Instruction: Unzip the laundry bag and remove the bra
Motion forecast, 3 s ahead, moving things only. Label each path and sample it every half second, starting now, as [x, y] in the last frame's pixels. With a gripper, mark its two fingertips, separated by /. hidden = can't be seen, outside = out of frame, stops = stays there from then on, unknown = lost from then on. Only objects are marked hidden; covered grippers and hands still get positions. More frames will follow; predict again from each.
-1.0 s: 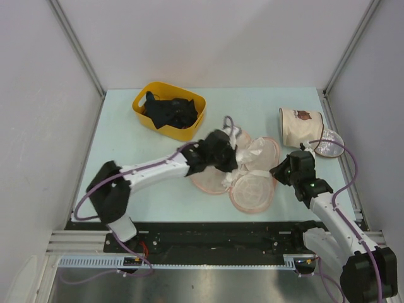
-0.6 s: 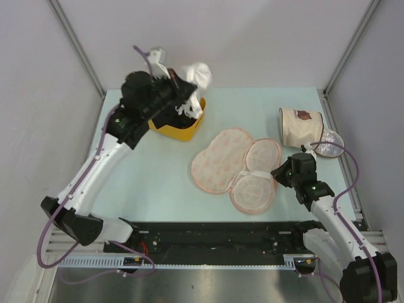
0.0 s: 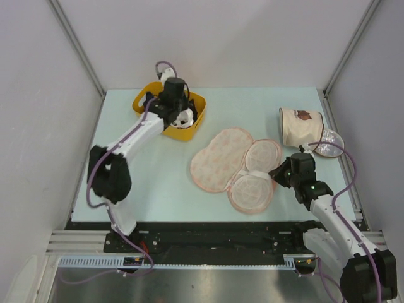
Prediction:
pink mesh laundry bag: [237, 169] [237, 170] [237, 171] [235, 166] [218, 162] stops
robot's left gripper: [184, 100]/[184, 100] [183, 109]/[183, 109] [174, 108]/[192, 101] [164, 89]/[184, 86] [166, 112]/[186, 112] [166, 115]/[186, 115] [163, 138]/[181, 138]
robot's right gripper: [270, 173]/[270, 173] [271, 175]/[271, 175] [270, 177]/[270, 177] [277, 170]/[277, 170] [244, 158]/[244, 158] [272, 134]/[293, 142] [287, 148]/[309, 158]

